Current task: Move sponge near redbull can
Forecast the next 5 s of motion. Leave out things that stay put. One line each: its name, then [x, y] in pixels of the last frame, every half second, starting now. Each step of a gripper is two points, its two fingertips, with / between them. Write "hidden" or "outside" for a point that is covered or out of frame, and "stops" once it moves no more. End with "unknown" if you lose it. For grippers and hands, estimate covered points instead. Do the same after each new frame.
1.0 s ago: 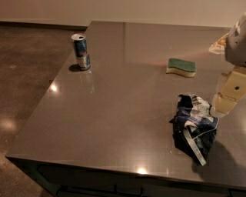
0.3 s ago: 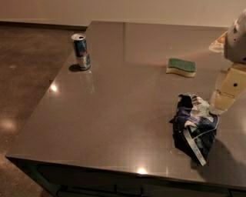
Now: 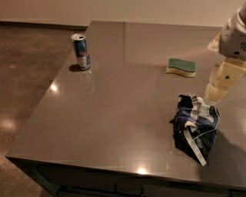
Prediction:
green and yellow sponge: [181, 68] [181, 68] [181, 68] [181, 68] [179, 68] [173, 68] [165, 65] [145, 63] [125, 64] [113, 66] [106, 68]
robot gripper: [209, 102]/[209, 47] [196, 88]/[203, 48] [189, 83]/[197, 52] [182, 80]/[190, 56] [179, 78]/[186, 61] [177, 74]/[181, 63] [170, 70]/[174, 60] [150, 68]/[154, 58] [131, 68]/[134, 58] [118, 70]/[121, 60] [111, 72]/[114, 62]

